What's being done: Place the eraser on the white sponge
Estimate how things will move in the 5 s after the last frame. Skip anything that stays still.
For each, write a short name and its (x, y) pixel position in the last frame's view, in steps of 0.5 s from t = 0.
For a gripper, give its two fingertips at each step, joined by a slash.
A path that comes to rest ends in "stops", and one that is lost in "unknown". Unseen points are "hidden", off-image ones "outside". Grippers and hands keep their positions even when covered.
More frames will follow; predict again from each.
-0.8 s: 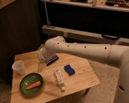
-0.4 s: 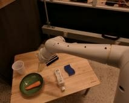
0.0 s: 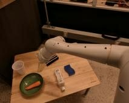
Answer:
robot's right gripper: (38, 71)/(34, 56) (38, 71)/(34, 56) (38, 71)/(34, 56) (39, 70)/(35, 55) (46, 64)/(41, 52) (46, 64)/(41, 51) (47, 63)/(41, 51) (50, 59)/(43, 49) (50, 61)/(43, 52) (49, 65)/(42, 56) (49, 65)/(43, 58)

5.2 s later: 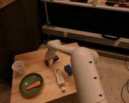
black eraser with white stripes: (52, 60) (53, 59) (60, 57) (65, 63) (69, 68) (69, 70) (70, 69) (70, 68) (69, 68) (67, 68) (65, 70)
robot's right gripper: (48, 65)/(44, 60) (48, 60)/(48, 59) (55, 57)/(55, 57) (59, 65)/(59, 64) (63, 69)/(63, 68) (63, 70)/(63, 69) (64, 69)/(63, 68) (64, 70)/(62, 66) (65, 73)/(60, 62) (65, 70)/(60, 58) (66, 70)/(61, 59)

